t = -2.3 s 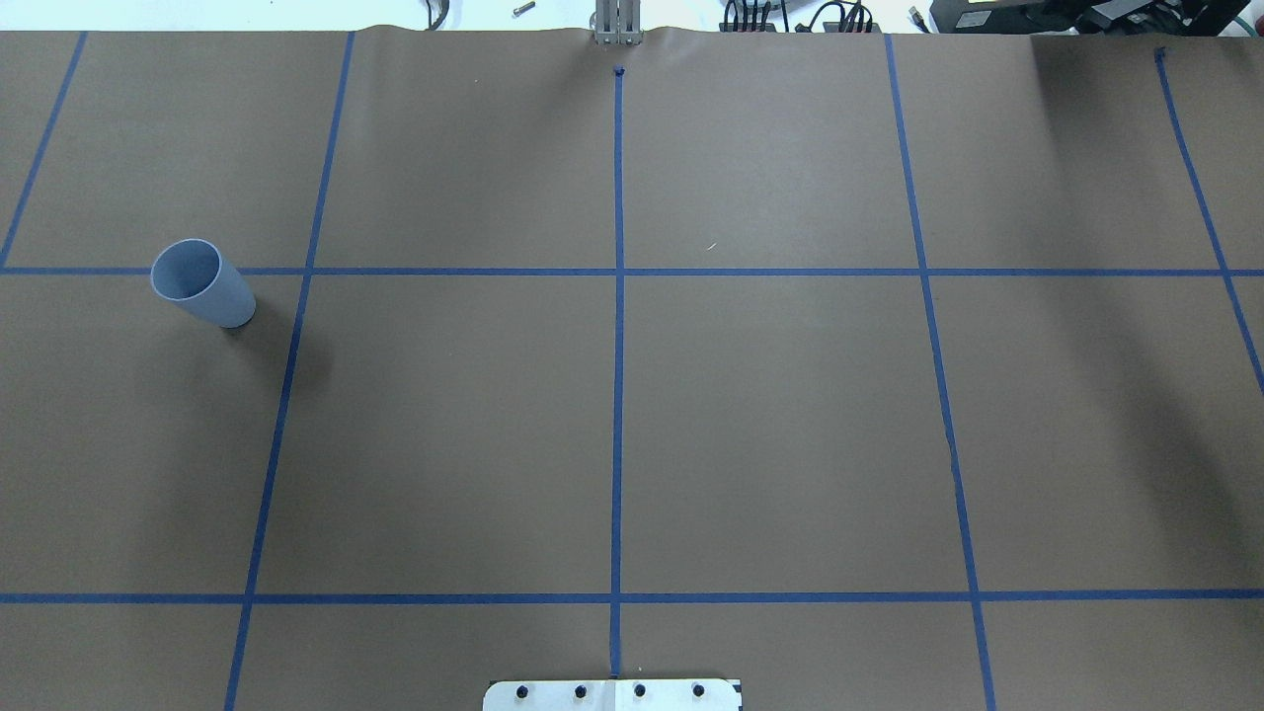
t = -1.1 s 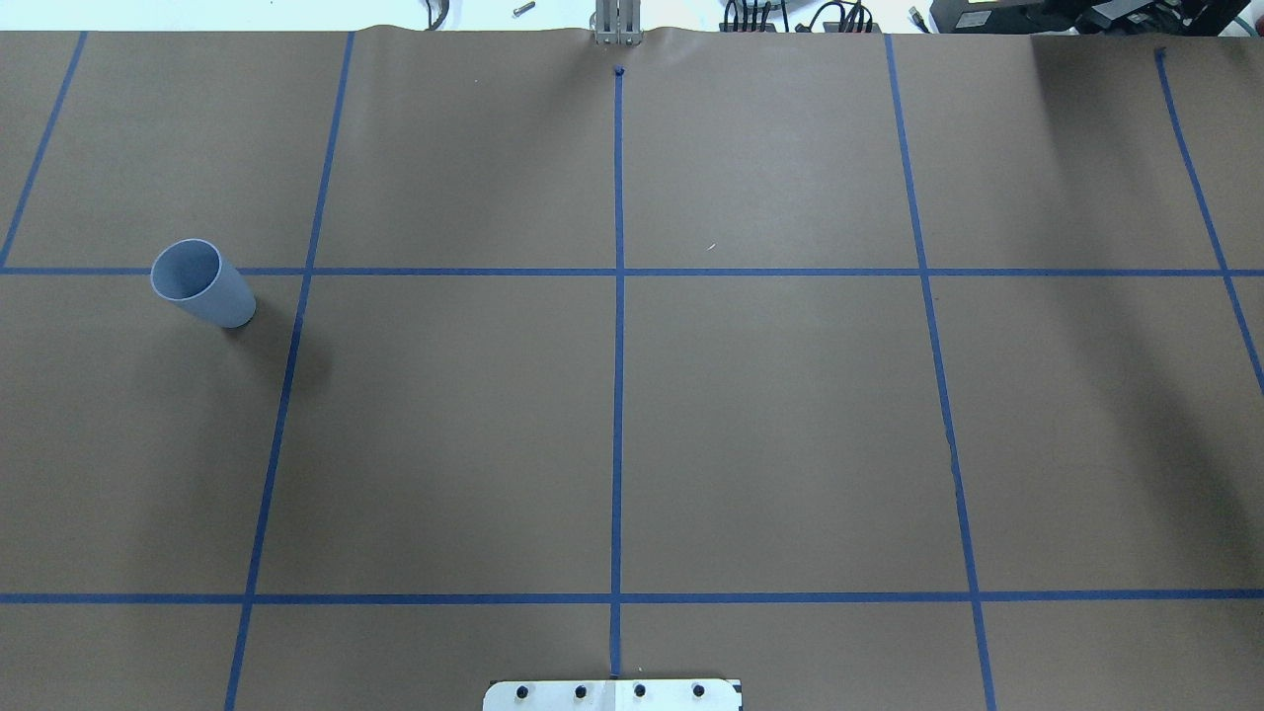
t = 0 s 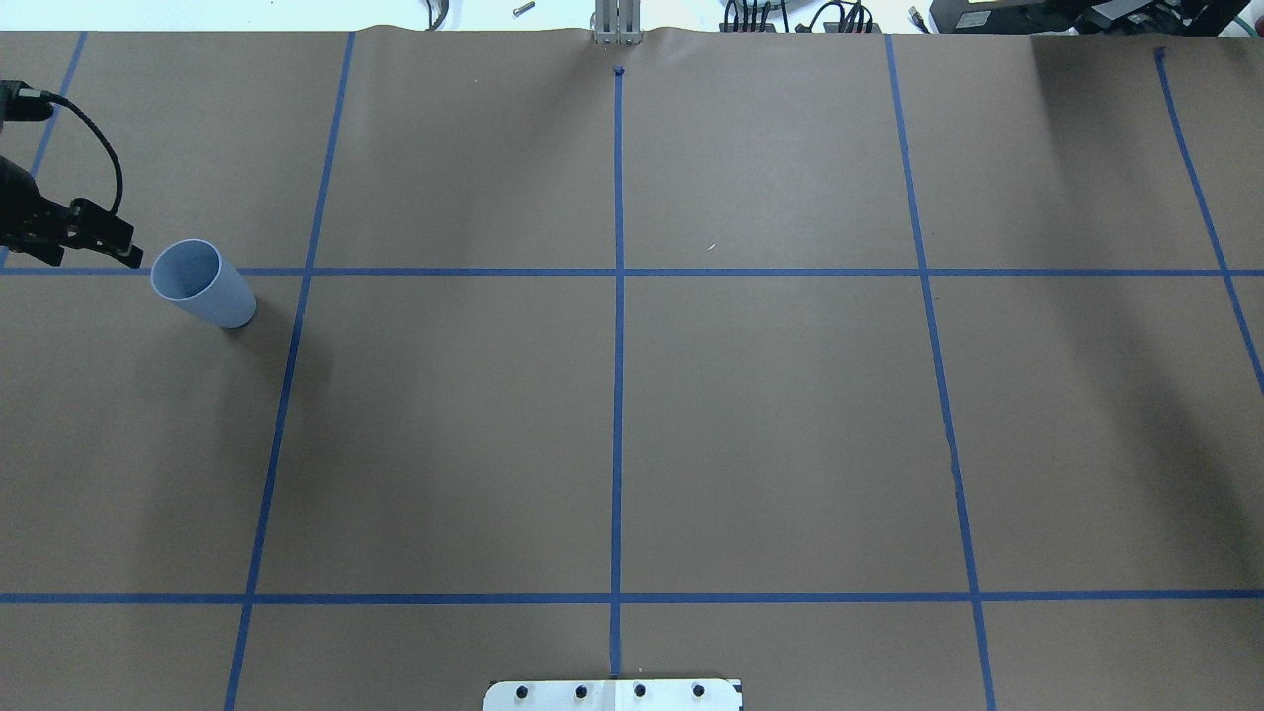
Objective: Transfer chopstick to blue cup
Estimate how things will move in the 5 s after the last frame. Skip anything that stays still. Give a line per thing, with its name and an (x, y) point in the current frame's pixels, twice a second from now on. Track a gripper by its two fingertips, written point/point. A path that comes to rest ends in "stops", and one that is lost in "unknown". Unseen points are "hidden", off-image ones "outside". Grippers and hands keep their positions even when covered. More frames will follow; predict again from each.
blue cup: (201, 282) (201, 282) (201, 282) (201, 282) (209, 278) (288, 249) (426, 221) (541, 247) (575, 267) (595, 287) (616, 306)
robot's left gripper: (59, 257)/(134, 260) (91, 263)/(163, 265) (107, 254)/(179, 256) (122, 267)/(189, 269) (161, 278)/(188, 279) (235, 240)/(239, 240) (413, 228)/(417, 226) (545, 270)/(548, 268) (579, 298)/(582, 297) (583, 298)/(588, 297) (563, 299)/(614, 283)
robot's right gripper: outside outside outside (1262, 217)/outside (1254, 214)/outside (1246, 216)/outside outside outside outside outside outside

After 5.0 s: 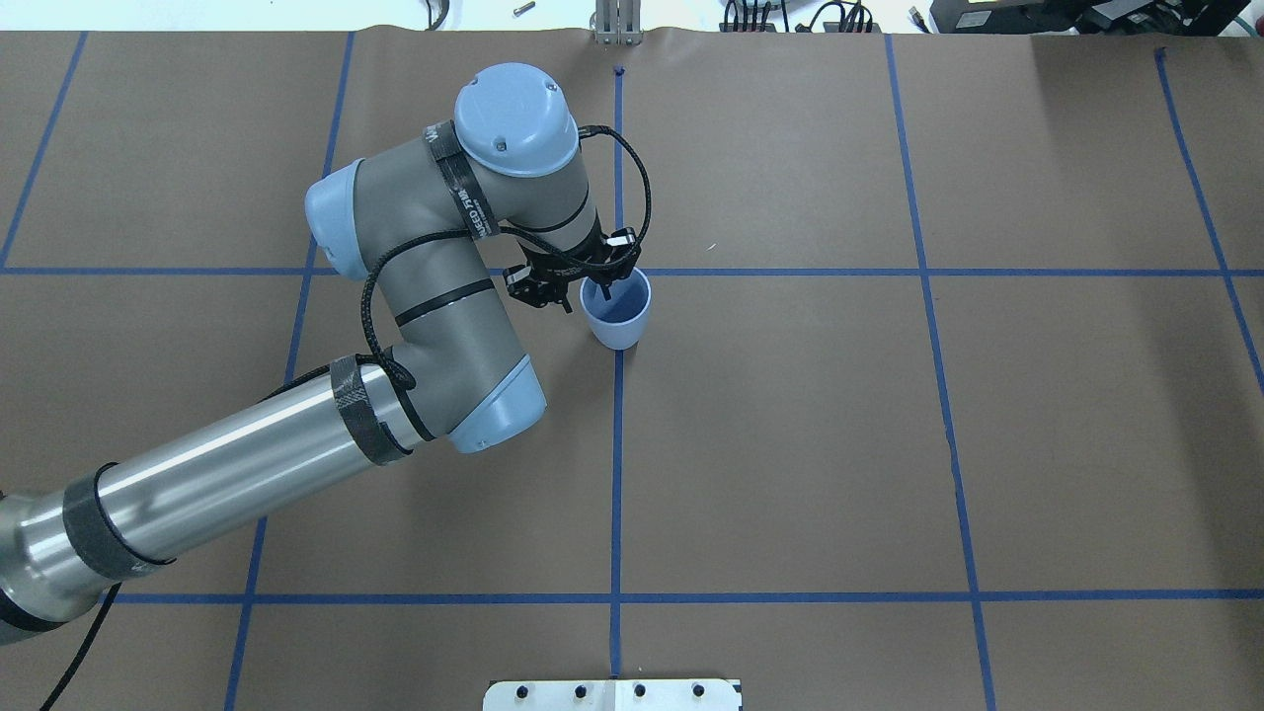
robot's left gripper: (563, 299)/(614, 283) (552, 266)/(627, 240) (533, 257)/(608, 229) (528, 255)/(603, 228) (521, 259)/(596, 231) (518, 260)/(593, 232) (515, 261)/(589, 234) (511, 264)/(585, 237) (510, 267)/(584, 240) (509, 269)/(583, 242) (503, 271)/(575, 245)

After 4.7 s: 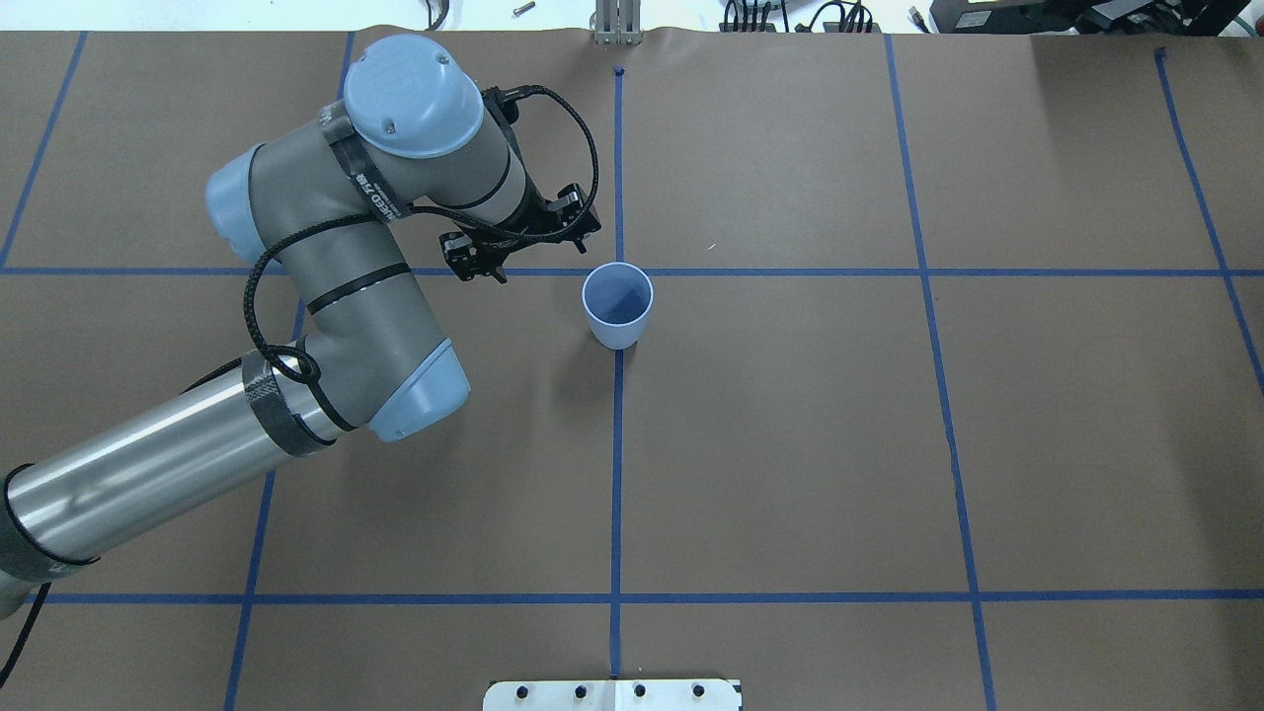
pink chopstick: hidden hidden hidden hidden (1096, 184) (799, 175) (657, 208) (628, 239) (633, 273) (637, 311) (640, 316)
robot's left gripper: (506, 271)/(578, 245) (503, 270)/(574, 244) (503, 265)/(574, 239) (463, 242)/(536, 215) (383, 223)/(457, 202) (321, 230)/(395, 214) (300, 244)/(372, 230) stops
robot's right gripper: outside outside outside outside (1085, 166)/(1094, 171) (793, 162)/(802, 169) (628, 196)/(637, 202) (625, 228)/(634, 234) (629, 239)/(638, 245) (633, 193)/(691, 235) (852, 139)/(932, 195)

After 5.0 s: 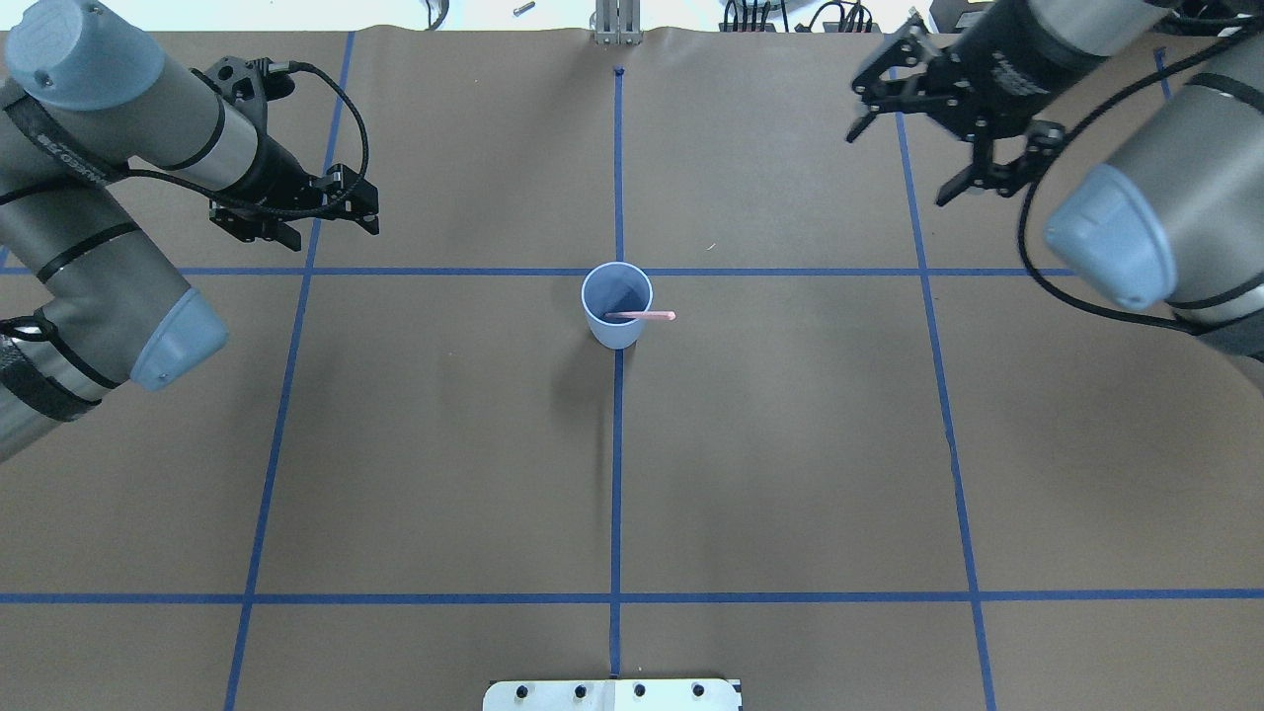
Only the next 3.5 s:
robot's left gripper: (302, 242)/(374, 227) (301, 236)/(373, 222) (216, 206)/(289, 197) outside/(64, 204) outside outside outside outside
robot's right gripper: (852, 139)/(932, 195) (1107, 173)/(1189, 199) (1262, 218)/outside outside outside outside outside outside

